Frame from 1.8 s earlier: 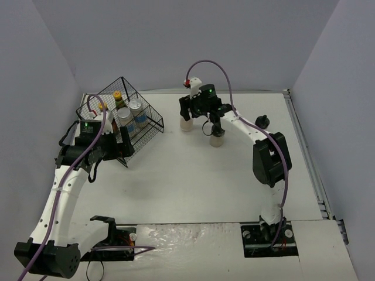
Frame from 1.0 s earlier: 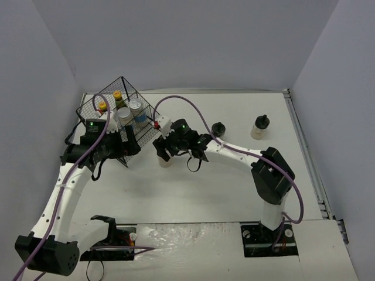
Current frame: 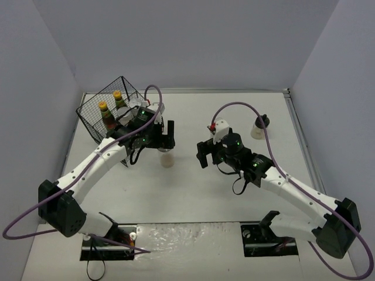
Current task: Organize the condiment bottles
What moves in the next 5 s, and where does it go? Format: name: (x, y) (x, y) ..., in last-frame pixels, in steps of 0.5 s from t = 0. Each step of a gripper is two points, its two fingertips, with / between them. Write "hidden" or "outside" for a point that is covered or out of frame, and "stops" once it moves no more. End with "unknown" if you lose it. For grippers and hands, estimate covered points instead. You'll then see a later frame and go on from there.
silver-lidded jar of beige grains: (166, 156) (166, 156) (166, 156) (149, 149) (120, 128) (110, 123) (112, 128) (113, 132) (113, 133) hidden (113, 133)
robot's left gripper: (155, 143)/(175, 144) (157, 145)/(177, 147) (160, 146)/(174, 147) (146, 123)/(161, 124) (99, 103)/(115, 100) (100, 113)/(115, 109) (105, 126)/(118, 122) (103, 130)/(123, 123) (111, 127)/(132, 121) (115, 144)/(135, 141) (114, 146)/(134, 143)
robot's right gripper: (197, 156)/(215, 146) (204, 152)/(224, 145) (205, 153)/(224, 146) (205, 153)/(224, 146) (206, 152)/(225, 145) (207, 151)/(227, 144) (207, 151)/(227, 144) (208, 151)/(227, 144) (215, 145)/(235, 142) (209, 129)/(228, 125) (207, 134)/(216, 130)

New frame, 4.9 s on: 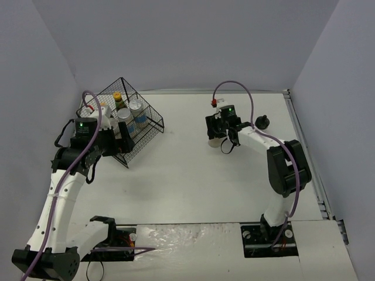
black-capped shaker bottle: (216, 135) (185, 152) (178, 156) (178, 156) (178, 156) (176, 147) (159, 119) (150, 115) (149, 120) (149, 124) (149, 124)
robot's left gripper: (114, 146)/(134, 143) (120, 149)/(140, 147) (135, 149)/(154, 150) (162, 149)/(181, 153) (170, 150)/(189, 154) (173, 150)/(184, 152) (150, 111)/(162, 110) (142, 111)/(153, 107) (144, 118)/(154, 114) (139, 125)/(157, 119) (136, 142)/(155, 139)
robot's right gripper: (208, 133)/(219, 130) (174, 154)/(182, 147) (176, 158)/(190, 144) (215, 156)/(235, 150) (219, 153)/(240, 149) (220, 152)/(241, 149) (221, 152)/(242, 149) (223, 152)/(244, 149) (224, 151)/(245, 149) (244, 130)/(265, 135) (256, 120)/(274, 127)

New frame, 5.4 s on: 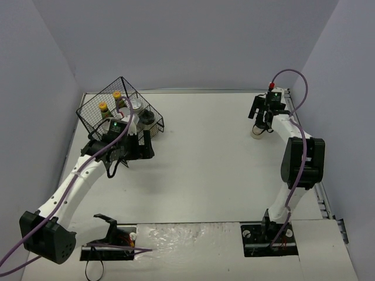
black-capped shaker bottle: (260, 128) (232, 133) (181, 156) (177, 158) (176, 159) (176, 159) (174, 156) (153, 130) (128, 128) (132, 137) (133, 139)
robot's left gripper: (134, 155)/(153, 154) (135, 156)/(154, 154) (132, 154)/(152, 153) (132, 152)/(152, 152) (157, 148)/(176, 153) (165, 152)/(184, 158) (172, 154)/(183, 157) (149, 130)/(162, 130) (124, 127)/(136, 123) (127, 137)/(138, 133) (124, 139)/(143, 132)
robot's right gripper: (253, 115)/(268, 120) (231, 123)/(241, 123) (170, 151)/(179, 145) (165, 154)/(180, 141) (210, 155)/(230, 150) (217, 151)/(238, 148) (218, 150)/(239, 148) (219, 149)/(240, 147) stops

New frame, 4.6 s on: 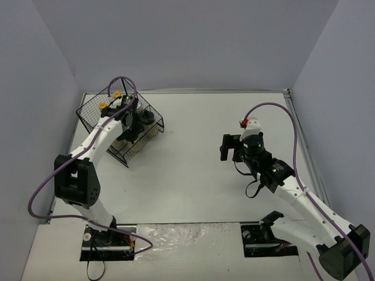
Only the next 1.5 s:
robot's left gripper: (127, 137)/(138, 133) (123, 139)/(142, 131) (95, 154)/(119, 148) (77, 172)/(103, 166)
robot's right gripper: (221, 148)/(242, 146) (221, 148)/(242, 146) (243, 130)/(267, 130) (276, 141)/(304, 143)

